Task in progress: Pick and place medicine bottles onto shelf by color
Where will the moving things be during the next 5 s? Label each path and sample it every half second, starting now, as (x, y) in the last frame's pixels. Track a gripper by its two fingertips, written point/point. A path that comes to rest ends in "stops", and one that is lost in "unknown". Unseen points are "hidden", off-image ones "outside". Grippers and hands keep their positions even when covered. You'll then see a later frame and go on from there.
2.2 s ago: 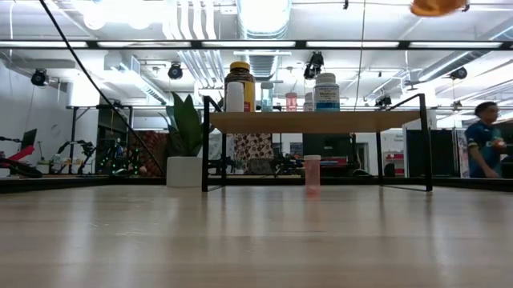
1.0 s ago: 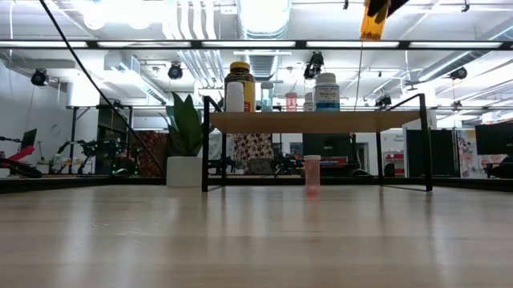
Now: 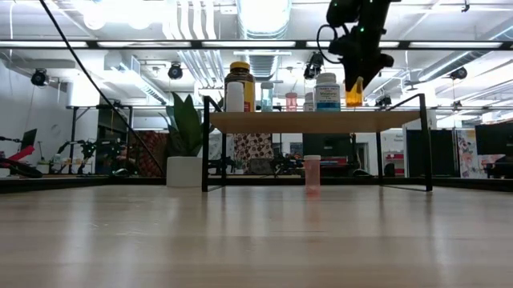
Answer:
orange pill bottle: (354, 92) (351, 99) (356, 103) stops
robot's right gripper: (349, 90)/(358, 92) (347, 99)/(356, 100) (354, 110)/(364, 110) (350, 81)/(362, 84) (365, 43)/(367, 54) (371, 56)/(371, 66) (367, 54)/(365, 65) (419, 40)/(399, 63) (462, 56)/(421, 80) (505, 83)/(465, 106) outside

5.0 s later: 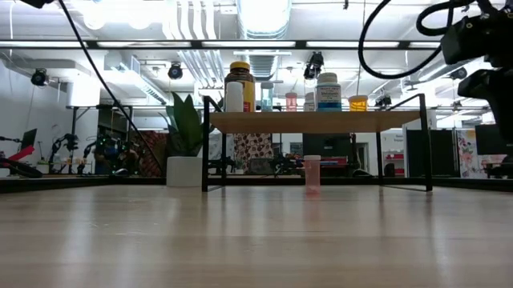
pink pill bottle: hidden hidden hidden (502, 66) (439, 58) (377, 68) (368, 93) (361, 99) (358, 101) stops
robot's right gripper: outside outside outside outside outside/(416, 11) (375, 58)/(376, 62) (369, 86)/(370, 89) (359, 92)/(361, 95) (357, 95)/(359, 97) (354, 93)/(356, 96) (357, 82)/(361, 87)

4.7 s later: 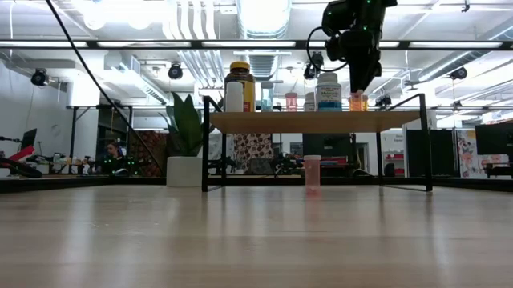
robot's left gripper: outside outside outside outside outside (281, 98)/(296, 92) (293, 142)/(310, 138) (286, 156)/(314, 153) (289, 167)/(319, 165) (288, 165)/(318, 166) (289, 165)/(315, 165)
robot's right gripper: (353, 92)/(357, 97) (359, 62)/(362, 70) (362, 20)/(357, 32) (382, 25)/(377, 27) (387, 35)/(387, 35) (416, 55)/(416, 55) stops

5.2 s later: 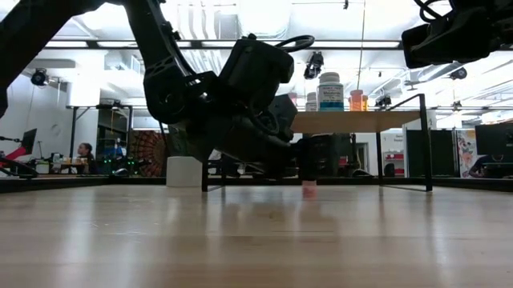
pink pill bottle: (309, 175) (313, 176) (317, 174) (319, 178) hidden hidden hidden hidden hidden (342, 99) (325, 54)
robot's left gripper: (291, 167)/(312, 167) (299, 167)/(311, 168) (302, 165)/(312, 166) (300, 180)/(320, 181) (307, 182)/(313, 182) (322, 147)/(331, 148) (330, 118)/(340, 118) (332, 115)/(342, 114) (334, 111)/(344, 111) (329, 94)/(348, 91) (301, 72)/(319, 74)
robot's right gripper: (415, 54)/(415, 54) (412, 49)/(412, 49) (418, 54)/(408, 58) (419, 58)/(403, 65) (418, 61)/(403, 66) (392, 81)/(379, 90) (343, 82)/(332, 89) (337, 83)/(327, 88) (337, 81)/(330, 85) (337, 79)/(330, 84) (321, 38)/(318, 43)

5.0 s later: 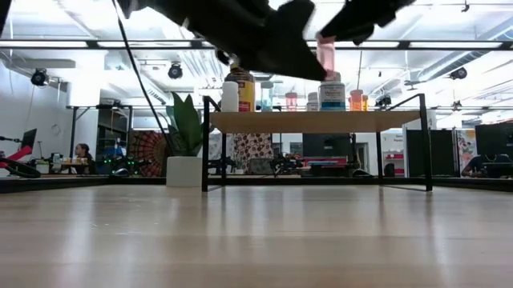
pink pill bottle: (325, 54) (310, 30) (280, 28) (279, 60) (278, 92) (278, 101) (279, 104) (279, 107) stops
robot's left gripper: (301, 72)/(319, 74) (258, 46)/(268, 49) (228, 15)/(237, 14) outside stops
robot's right gripper: (321, 38)/(318, 43) (303, 13)/(303, 19) (274, 14)/(277, 18) (263, 60)/(266, 62) (265, 91)/(268, 93) (264, 98)/(267, 101) (266, 102)/(269, 105) (268, 103)/(270, 105) (269, 104)/(272, 107) (270, 94)/(273, 97) (285, 97)/(285, 97)

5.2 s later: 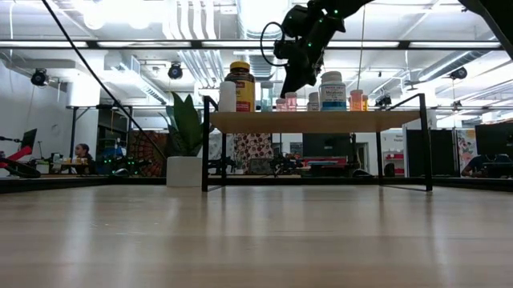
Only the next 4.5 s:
robot's right gripper: (283, 96)/(283, 96) (291, 56)/(291, 56) (395, 9)/(395, 9) outside outside outside outside outside outside (431, 26)/(426, 35)

